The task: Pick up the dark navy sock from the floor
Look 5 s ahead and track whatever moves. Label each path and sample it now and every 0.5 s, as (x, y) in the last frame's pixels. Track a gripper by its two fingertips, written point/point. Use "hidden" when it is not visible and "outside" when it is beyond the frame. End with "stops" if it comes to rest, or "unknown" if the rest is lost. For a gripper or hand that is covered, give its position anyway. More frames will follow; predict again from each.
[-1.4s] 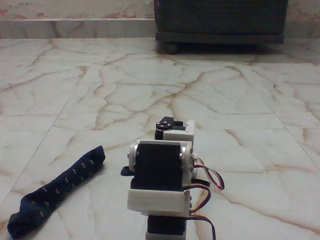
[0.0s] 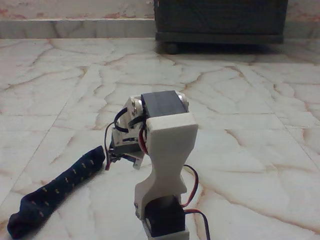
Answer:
dark navy sock: (54, 191) (54, 191) (54, 191) (54, 191) (58, 191) (82, 179) (103, 167) (131, 170) hidden (167, 148) (170, 132)
gripper: (134, 173)/(131, 172) (96, 191)/(92, 188) (55, 212)/(51, 208) (43, 234)/(39, 230) (40, 239)/(40, 239) (62, 219)/(62, 219) (109, 186)/(109, 186) (152, 169)/(152, 169) (176, 154)/(176, 154) (179, 136)/(179, 136) (184, 120)/(184, 120)

